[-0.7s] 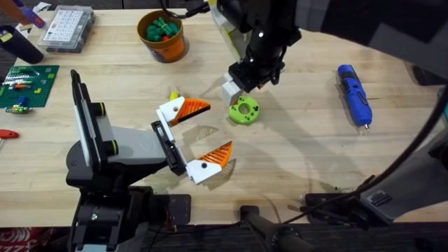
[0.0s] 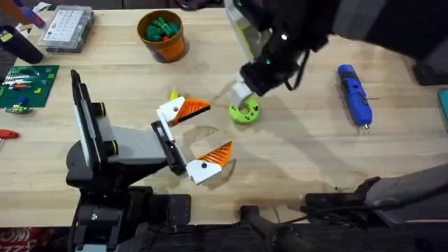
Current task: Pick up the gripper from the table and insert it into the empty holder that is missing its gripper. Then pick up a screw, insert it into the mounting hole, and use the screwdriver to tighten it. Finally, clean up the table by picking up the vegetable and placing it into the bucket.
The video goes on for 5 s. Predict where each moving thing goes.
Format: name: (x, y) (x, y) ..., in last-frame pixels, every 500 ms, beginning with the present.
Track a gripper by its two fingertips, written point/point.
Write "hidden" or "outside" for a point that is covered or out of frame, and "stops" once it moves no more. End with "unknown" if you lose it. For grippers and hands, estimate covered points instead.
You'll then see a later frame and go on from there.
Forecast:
robot's right gripper: (241, 101)/(264, 87) (256, 115)/(278, 101) (252, 115)/(274, 102) (250, 118)/(271, 106) (248, 115)/(268, 104) (251, 113)/(265, 106) (252, 109)/(260, 105) (253, 108)/(259, 106) stops

